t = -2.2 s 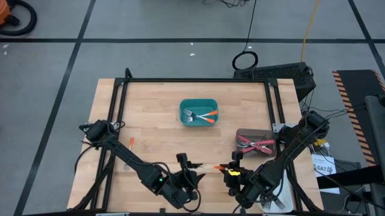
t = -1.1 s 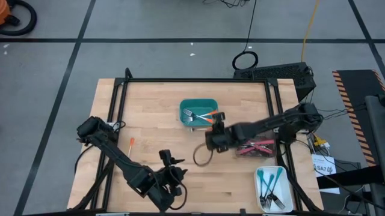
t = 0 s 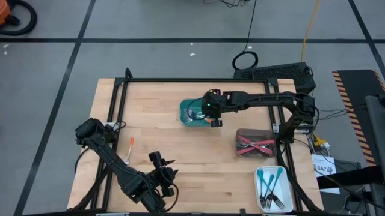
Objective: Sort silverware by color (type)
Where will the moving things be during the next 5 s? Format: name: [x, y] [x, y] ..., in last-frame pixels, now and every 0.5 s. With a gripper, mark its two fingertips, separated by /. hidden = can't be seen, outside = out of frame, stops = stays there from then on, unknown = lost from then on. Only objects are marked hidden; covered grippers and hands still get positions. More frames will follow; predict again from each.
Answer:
orange-handled utensil: [129, 154] [129, 154] [129, 154] [129, 154] hidden [129, 154] [129, 154] [129, 154] [129, 154] [137, 156] [146, 158]
robot's left gripper: [175, 160]/[179, 169] [170, 156]/[174, 164] [155, 151]/[160, 158] [150, 149]/[154, 154] [132, 143]/[138, 145] [132, 147]/[138, 148] [127, 148]/[134, 150] [126, 152]/[132, 154] [129, 152]/[134, 154] [135, 154]/[135, 154] [144, 158]/[144, 158]
robot's right gripper: [208, 111]/[208, 107] [209, 124]/[208, 117] [222, 155]/[222, 148] [225, 169]/[223, 163] [228, 174]/[226, 168] [228, 173]/[226, 167] [226, 170]/[225, 164] [226, 166]/[224, 160] stops

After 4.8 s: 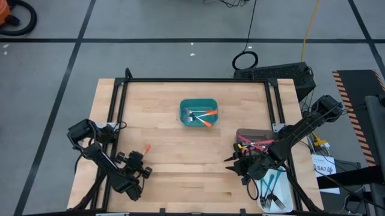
orange-handled utensil: [140, 157] [153, 159] [172, 163] [186, 165] [191, 165] [193, 164] [194, 163] [195, 159] [198, 146] [202, 127] [204, 115]
robot's left gripper: [139, 157]/[140, 157] [151, 159]/[152, 159] [169, 163]/[169, 163] [186, 166]/[186, 167] [190, 163]/[190, 163] [190, 162]/[190, 163] [190, 162]/[190, 163] [190, 162]/[190, 162] [189, 157]/[191, 162] [189, 162]/[190, 168] [190, 161]/[191, 167]
robot's right gripper: [225, 167]/[224, 161] [222, 170]/[221, 163] [213, 164]/[212, 158] [212, 165]/[211, 158] [207, 166]/[206, 154] [206, 166]/[204, 156] [204, 161]/[204, 159] [203, 159]/[203, 159] [203, 148]/[203, 148] [210, 125]/[210, 125] [214, 117]/[214, 117]

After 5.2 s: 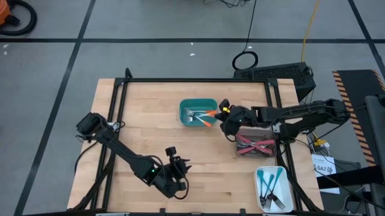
robot's left gripper: [190, 160]/[192, 165] [192, 158]/[194, 163] [193, 158]/[195, 163] [193, 158]/[195, 163] [194, 158]/[195, 163] [195, 157]/[196, 162] [207, 161]/[208, 166] [214, 163]/[215, 169] [215, 154]/[216, 160] [212, 141]/[212, 141] [187, 134]/[187, 134]
robot's right gripper: [214, 116]/[214, 116] [215, 113]/[214, 113] [214, 113]/[214, 113] [214, 114]/[214, 114] [212, 113]/[211, 113] [211, 116]/[210, 113] [221, 127]/[220, 119] [231, 143]/[231, 142] [232, 146]/[232, 145] [238, 143]/[238, 143] [237, 141]/[237, 141]

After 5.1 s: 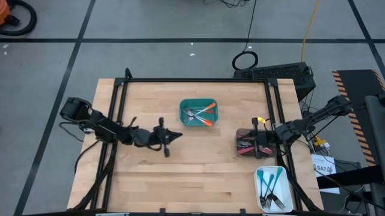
robot's left gripper: [183, 135]/[183, 135] [167, 133]/[167, 133] [165, 133]/[165, 133] [161, 129]/[161, 129] [158, 131]/[158, 131] [157, 134]/[157, 134] [155, 133]/[155, 134] [152, 131]/[152, 131] stops

